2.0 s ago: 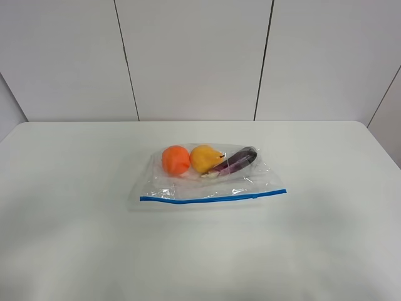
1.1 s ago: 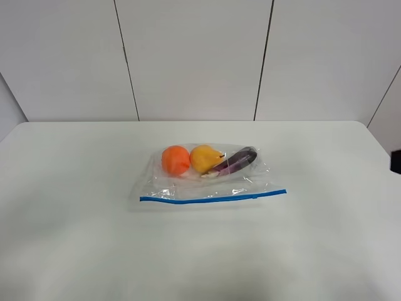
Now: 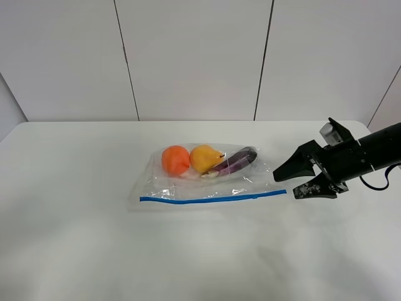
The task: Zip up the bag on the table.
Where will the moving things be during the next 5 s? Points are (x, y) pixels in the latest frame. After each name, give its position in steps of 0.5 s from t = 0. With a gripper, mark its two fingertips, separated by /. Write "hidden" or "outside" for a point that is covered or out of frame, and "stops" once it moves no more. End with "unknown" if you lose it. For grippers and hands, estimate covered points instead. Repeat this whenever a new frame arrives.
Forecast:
clear zip bag of produce with blue zipper: (209, 174) (209, 174) (209, 174) (209, 174) (209, 174) (209, 174) (209, 174) (201, 167) (193, 160) (187, 154) (187, 154)
right gripper: (274, 177)/(294, 194) (271, 191)/(290, 207) (269, 187)/(284, 203) (266, 184)/(279, 200) (265, 188)/(274, 200) (268, 191)/(272, 197) (268, 192)/(270, 195) (255, 181)/(257, 185) (242, 170)/(244, 174) (233, 162)/(235, 167) (233, 162)/(235, 167)

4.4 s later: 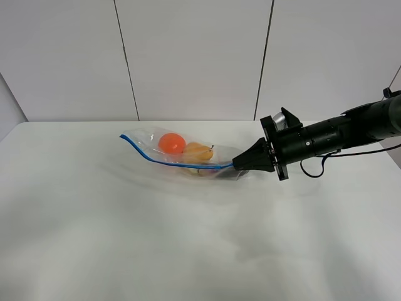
left gripper: outside outside outside (155, 135)/(154, 137) (204, 167)/(202, 167) (218, 176)/(206, 166) (232, 184)/(203, 157) (223, 181)/(199, 157) (220, 178)/(201, 159) (219, 177)/(203, 160) (221, 175)/(205, 158)

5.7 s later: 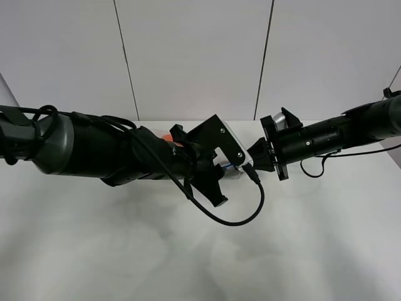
left gripper: (224, 171)/(207, 155) (228, 167)/(212, 153) (225, 171)/(211, 157) (219, 166)/(216, 163) (210, 165)/(207, 162) (182, 149)/(179, 146) (158, 138)/(156, 135) (142, 132)/(139, 130) (128, 129)/(124, 127) (113, 133)/(102, 128) (98, 137)/(81, 133)
right gripper: (233, 162)/(235, 167) (233, 162)/(235, 167) (233, 162)/(235, 167) (232, 160)/(234, 165) (232, 160)/(234, 164) (231, 156)/(232, 161) (230, 155)/(231, 160) (229, 156)/(231, 161) (230, 159)/(232, 164) (234, 167)/(237, 172) (234, 167)/(237, 172)

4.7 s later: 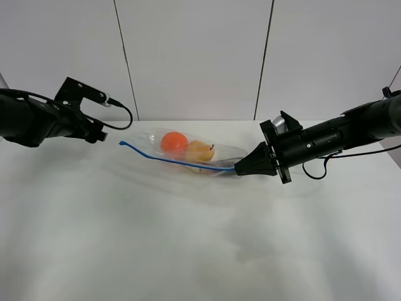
clear zip bag of produce with blue zipper: (187, 154) (187, 154) (187, 154) (187, 154) (187, 154) (187, 154) (187, 154) (188, 156) (189, 163) (193, 174) (194, 176)
left gripper: (105, 136)/(93, 130) (91, 137)/(71, 135) (78, 139)/(50, 139) (64, 140)/(28, 143) (61, 140)/(24, 142) outside outside outside outside outside outside
right gripper: (234, 167)/(237, 172) (234, 167)/(237, 172) (234, 167)/(237, 172) (234, 167)/(237, 172) (234, 167)/(237, 172) (234, 167)/(237, 172) (234, 167)/(237, 172) (233, 165)/(241, 175) (249, 154)/(268, 169) (293, 140)/(323, 142) (326, 171)/(358, 171)

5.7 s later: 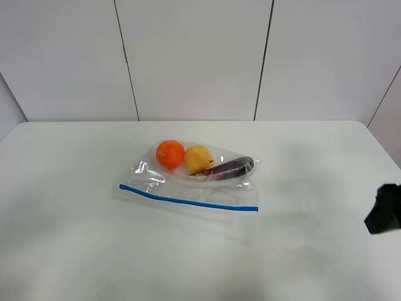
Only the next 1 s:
right gripper: (368, 227)/(400, 230) (396, 248)/(400, 251) outside

